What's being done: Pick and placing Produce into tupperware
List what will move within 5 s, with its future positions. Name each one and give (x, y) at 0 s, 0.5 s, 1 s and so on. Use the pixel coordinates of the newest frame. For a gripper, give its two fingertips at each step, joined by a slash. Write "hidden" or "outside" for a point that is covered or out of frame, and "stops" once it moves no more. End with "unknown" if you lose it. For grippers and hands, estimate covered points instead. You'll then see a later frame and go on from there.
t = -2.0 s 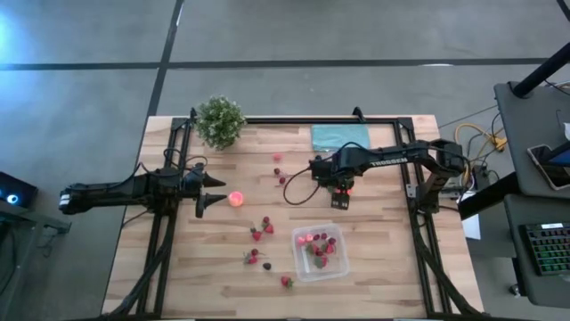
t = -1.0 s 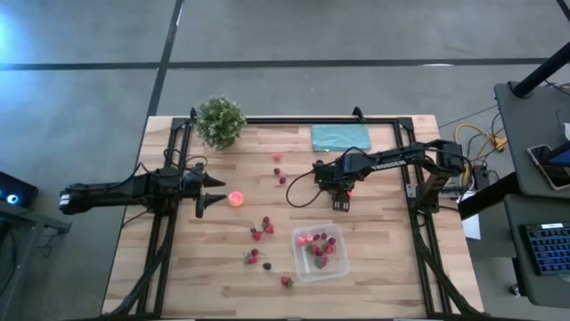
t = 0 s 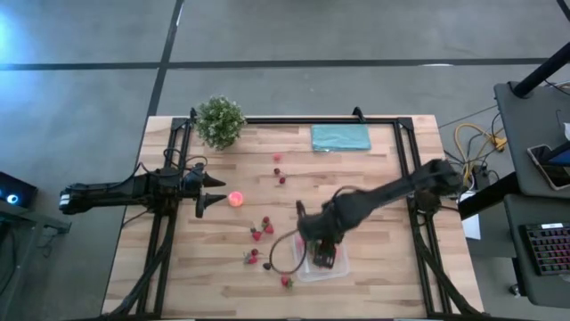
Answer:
robot's left gripper: (225, 186)/(226, 196) (225, 186)/(226, 196) (225, 186)/(226, 196) (225, 186)/(226, 196) (225, 186)/(226, 196) (225, 186)/(226, 196) (226, 180)/(227, 192) (227, 176)/(228, 190) (227, 177)/(229, 186) (231, 172)/(232, 180) (237, 177)/(235, 184)
robot's right gripper: (323, 251)/(326, 240) (305, 223)/(314, 207) (278, 160)/(289, 151) (275, 160)/(286, 150) (274, 159)/(284, 152) (272, 161)/(283, 156) (262, 137)/(271, 125) (308, 142)/(315, 128) (292, 196)/(300, 188) (357, 169)/(349, 159) (371, 178)/(369, 167)

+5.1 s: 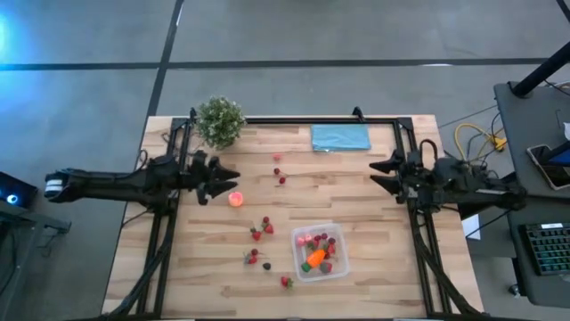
robot's left gripper: (242, 176)/(240, 184) (250, 189)/(250, 197) (274, 168)/(278, 170) (209, 162)/(220, 164) (210, 156)/(221, 161) (223, 189)/(235, 190) (234, 199)/(246, 201) (229, 197)/(241, 200) (231, 195)/(243, 198) (227, 193)/(239, 197) (233, 192)/(244, 195)
robot's right gripper: (371, 177)/(369, 166) (370, 161)/(375, 152) stops

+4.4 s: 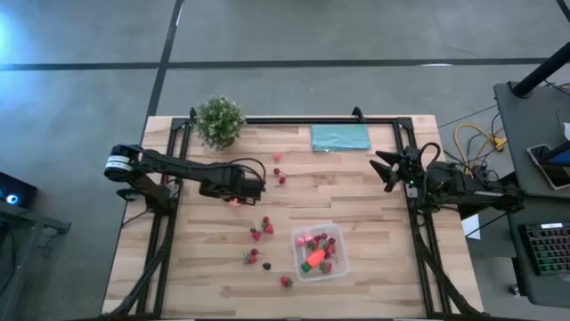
robot's left gripper: (229, 192)/(240, 195) (231, 192)/(242, 195) (248, 197)/(260, 199) (270, 178)/(279, 181) (272, 178)/(278, 180) (244, 182)/(261, 188) (235, 198)/(251, 200) (231, 194)/(247, 196) (232, 196)/(247, 197) (229, 199)/(244, 200) (235, 198)/(247, 200)

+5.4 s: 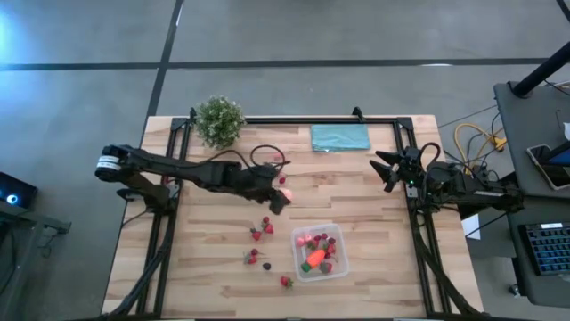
toy peach: (284, 195) (294, 211) (303, 228) (308, 240) (306, 249) stops
robot's left gripper: (281, 192)/(289, 199) (311, 231)/(315, 242) (306, 232)/(313, 248) (293, 209)/(304, 225) (280, 159)/(292, 169) (272, 154)/(286, 160) (269, 152)/(283, 156) (273, 153)/(285, 157) (276, 153)/(282, 154) (279, 159)/(283, 161) (304, 188)/(306, 193)

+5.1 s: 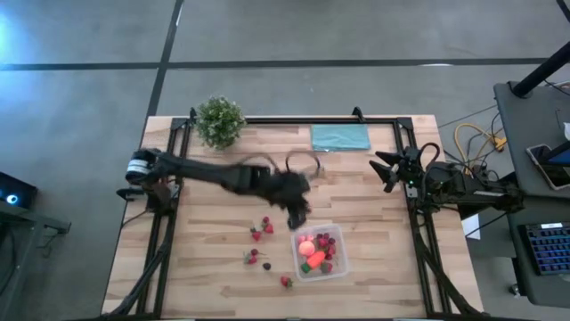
dark red cherry: (277, 171) (277, 171) (277, 171) (277, 171) (277, 171) hidden hidden hidden hidden hidden (315, 272)
robot's left gripper: (309, 204)/(310, 209) (321, 239)/(325, 248) (281, 169)/(284, 182) (276, 156)/(276, 168) (279, 161)/(278, 173) (279, 165)/(278, 174) (282, 165)/(282, 172) (279, 168)/(279, 174) (279, 169)/(279, 171) (302, 210)/(301, 214) (319, 248)/(318, 259)

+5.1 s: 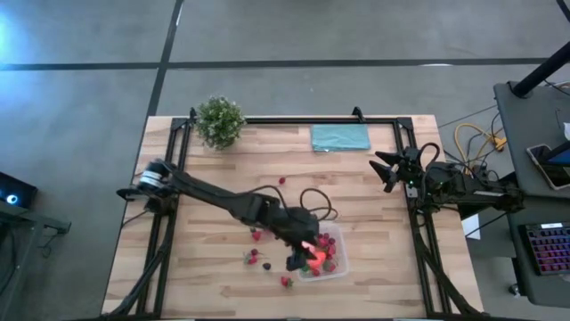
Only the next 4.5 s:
dark red cherry: (282, 180) hidden (282, 180) hidden hidden (282, 180) (282, 180) (282, 180) hidden (301, 196)
robot's left gripper: (317, 244)/(316, 257) (281, 188)/(285, 198) (270, 170)/(277, 177) (277, 170)/(283, 176) (284, 175)/(289, 182) (282, 174)/(286, 183) (284, 174)/(288, 183) (284, 174)/(288, 183) (285, 177)/(287, 179) (304, 193)/(304, 195)

